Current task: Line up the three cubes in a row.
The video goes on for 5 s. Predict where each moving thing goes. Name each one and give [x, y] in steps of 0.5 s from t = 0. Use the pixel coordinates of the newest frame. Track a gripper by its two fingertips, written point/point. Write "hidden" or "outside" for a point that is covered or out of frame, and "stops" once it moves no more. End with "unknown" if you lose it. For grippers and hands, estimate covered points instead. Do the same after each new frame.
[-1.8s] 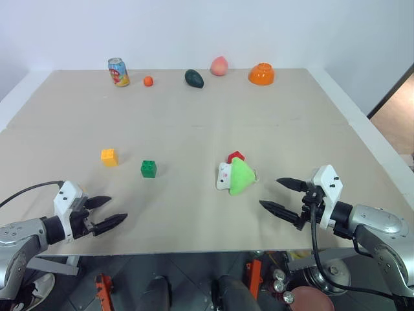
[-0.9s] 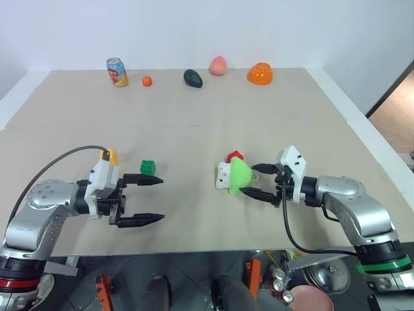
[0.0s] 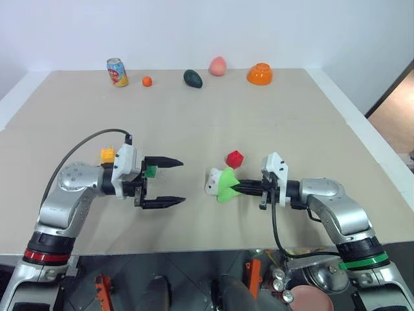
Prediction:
green and white plush toy: [222, 185] [250, 176] [278, 165] [307, 153] [324, 146] stops
red cube: [235, 159] [238, 159] [236, 159] [233, 158] [232, 157] [232, 157] [230, 159] [228, 161] [226, 163] [219, 179] [223, 186]
left gripper: [184, 164]/[186, 199] [206, 164]/[206, 200] [206, 156]/[211, 189] [206, 149]/[216, 178] [199, 147]/[212, 174] [194, 156]/[205, 185] [188, 163]/[198, 193] [183, 168]/[190, 199] [178, 173]/[183, 205] [157, 197]/[160, 235] [149, 204]/[153, 244]
right gripper: [233, 182]/[230, 187] [262, 176]/[261, 180] [290, 149]/[281, 151] [318, 122]/[301, 122] [311, 110]/[281, 124] [267, 142]/[244, 156] [245, 156]/[227, 170] [238, 159]/[225, 171] [230, 163]/[222, 172] [223, 175]/[218, 188] [226, 179]/[223, 195]

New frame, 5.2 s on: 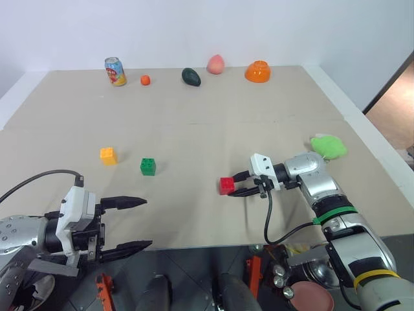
green and white plush toy: [327, 146] [327, 146] [332, 148] stops
green cube: [148, 167] [148, 167] [151, 167] [149, 167] [149, 167] [151, 165] [151, 162] [170, 163] [189, 191] [203, 183] [195, 184]
left gripper: [148, 201]/[153, 242] [148, 201]/[154, 240] [137, 188]/[151, 214] [137, 179]/[156, 197] [138, 171]/[160, 181] [140, 163]/[164, 170] [146, 162]/[158, 167] [168, 161]/[177, 171] [188, 186]/[193, 201] [202, 178]/[206, 191] [193, 179]/[198, 193]
right gripper: [230, 179]/[228, 195] [225, 173]/[229, 200] [248, 168]/[252, 194] [240, 158]/[238, 185] [225, 152]/[217, 180] [219, 148]/[209, 177] [220, 154]/[210, 184] [232, 182]/[224, 215] [252, 178]/[240, 209] [259, 179]/[243, 209] [256, 174]/[241, 204]

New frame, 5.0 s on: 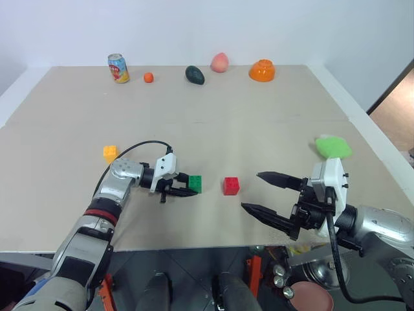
green and white plush toy: [333, 147] [336, 149] [324, 144] [323, 143] [322, 142] [322, 142] [322, 142] [322, 142] [323, 142] [326, 143] [321, 141]
red cube: [231, 186] [233, 186] [226, 183] [224, 183] [224, 182] [224, 182] [224, 182] [224, 182] [224, 182] [227, 182] [223, 181]
yellow cube: [111, 154] [115, 153] [108, 154] hidden hidden [105, 154] [105, 154] [107, 153] [114, 151] [152, 153] [159, 181]
left gripper: [193, 179]/[198, 193] [197, 179]/[200, 201] [176, 171]/[178, 195] [150, 160]/[158, 183] [124, 157]/[143, 171] [96, 162]/[123, 163] [94, 157]/[119, 160] [103, 150]/[127, 152] [109, 150]/[124, 152] [148, 151]/[161, 158] [158, 176]/[165, 191]
right gripper: [256, 174]/[241, 204] [257, 172]/[242, 200] [249, 166]/[236, 196] [232, 145]/[221, 174] [216, 133]/[204, 160] [201, 130]/[190, 158] [201, 130]/[190, 159] [203, 132]/[191, 161] [207, 135]/[195, 163] [233, 160]/[219, 191] [254, 177]/[234, 207]

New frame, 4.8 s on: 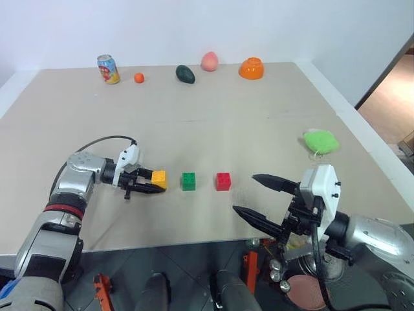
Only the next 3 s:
left gripper: [158, 176]/[166, 190] [158, 178]/[165, 192] [158, 177]/[165, 191] [161, 173]/[164, 197] [137, 170]/[140, 196] [99, 174]/[112, 187] [80, 180]/[105, 179]
right gripper: [252, 176]/[232, 207] [257, 178]/[237, 207] [259, 174]/[239, 204] [259, 170]/[240, 199] [246, 158]/[231, 189] [243, 144]/[228, 167] [261, 137]/[237, 145]

